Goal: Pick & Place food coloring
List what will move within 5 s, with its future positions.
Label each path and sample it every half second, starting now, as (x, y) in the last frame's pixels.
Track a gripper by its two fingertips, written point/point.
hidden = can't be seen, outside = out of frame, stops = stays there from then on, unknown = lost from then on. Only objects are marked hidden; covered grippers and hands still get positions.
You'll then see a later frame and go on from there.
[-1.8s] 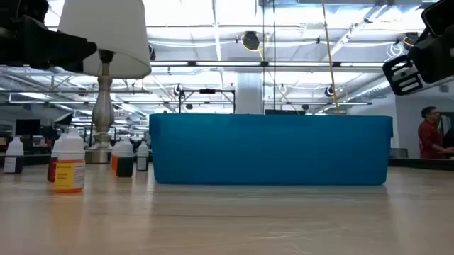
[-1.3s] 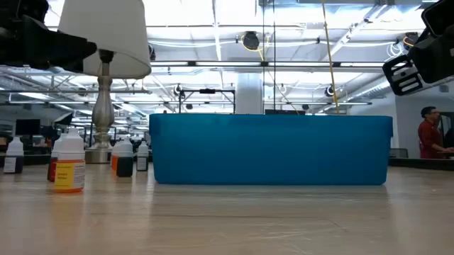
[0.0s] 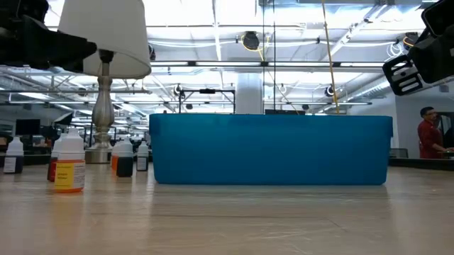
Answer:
robot's right gripper: outside/(443, 55) outside/(443, 55) outside/(443, 55) (415, 43)/(388, 56) (395, 47)/(375, 62) (392, 46)/(371, 58) (320, 44)/(321, 50) (274, 78)/(279, 80) (272, 112)/(278, 112) (276, 127)/(280, 125) (272, 134)/(276, 132)

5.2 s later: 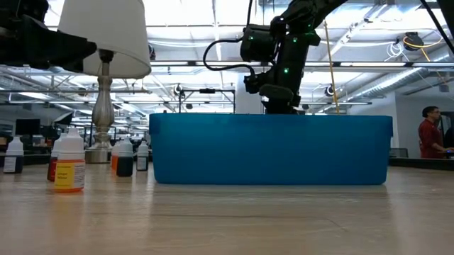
black food coloring bottle: hidden hidden hidden hidden (265, 124) (286, 69) (304, 103) (307, 125) hidden hidden hidden
robot's right gripper: (272, 134)/(276, 132) (273, 134)/(276, 132) (274, 134)/(278, 133) (282, 142)/(284, 140) (271, 124)/(273, 123) (281, 44)/(282, 49) (309, 110)/(308, 111) (311, 136)/(311, 134) (313, 130)/(313, 128) (313, 139)/(314, 136) (299, 110)/(302, 111)

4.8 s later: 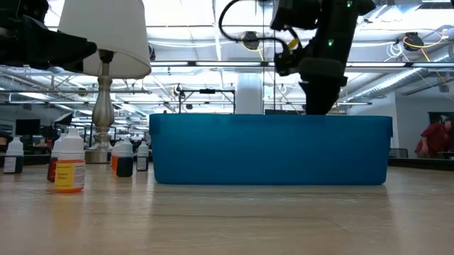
green food coloring bottle: hidden hidden hidden hidden hidden hidden hidden hidden (235, 93) (263, 53) (308, 77)
robot's right gripper: (311, 127)/(313, 126) (260, 73)/(264, 78) (239, 67)/(247, 72) (234, 108)/(239, 108) (230, 119)/(235, 119) (231, 134)/(237, 132) (228, 134)/(233, 133) (230, 134)/(233, 133) (232, 101)/(235, 101) (253, 20)/(252, 28) (313, 76)/(308, 76)

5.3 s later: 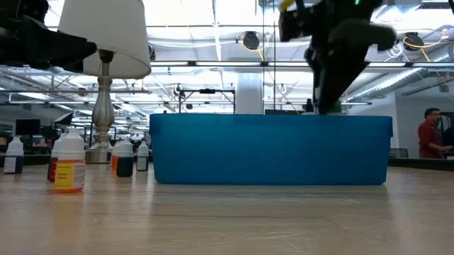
blue plastic bin: (271, 149) (278, 149) (286, 149) stops
green food coloring bottle: (327, 115) (327, 126) (328, 137) stops
robot's right gripper: (323, 109)/(319, 106) (321, 130)/(318, 124) (321, 126)/(318, 120) (267, 59)/(271, 65) (218, 11)/(224, 22) (211, 82)/(219, 86) (215, 122)/(223, 122) (213, 132)/(221, 132) (213, 132)/(221, 132) (209, 132)/(213, 132) (206, 85)/(209, 87)

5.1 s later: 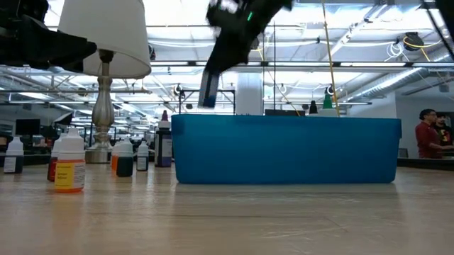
blue food coloring bottle: (209, 82) (282, 62) (336, 92) (354, 125) (358, 132) stops
robot's right gripper: (208, 72)/(211, 75) (276, 37)/(275, 41) (336, 90)/(332, 89) (341, 108)/(339, 109) (351, 117)/(348, 118) (353, 116)/(349, 119) (322, 62)/(320, 72) (225, 5)/(228, 17) (178, 79)/(185, 84) (171, 120)/(179, 123) (166, 127)/(174, 129)

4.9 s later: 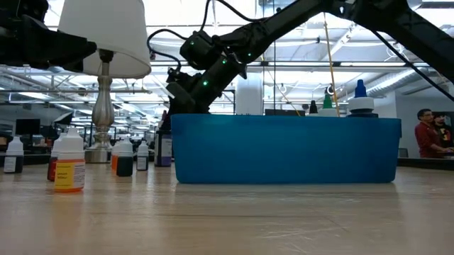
purple food coloring bottle: (164, 142) (162, 142) (164, 142) (163, 141) (168, 131) (196, 78) (252, 82) (279, 114) (286, 124) (290, 133) (293, 138)
robot's right gripper: (167, 128)/(175, 130) (162, 125)/(170, 128) (165, 130)/(173, 132) (160, 125)/(167, 128) (157, 123)/(161, 125) (181, 59)/(182, 61) (246, 61)/(247, 63) (270, 91)/(270, 91) (281, 105)/(282, 106) (284, 109)/(285, 110) (274, 74)/(277, 81)

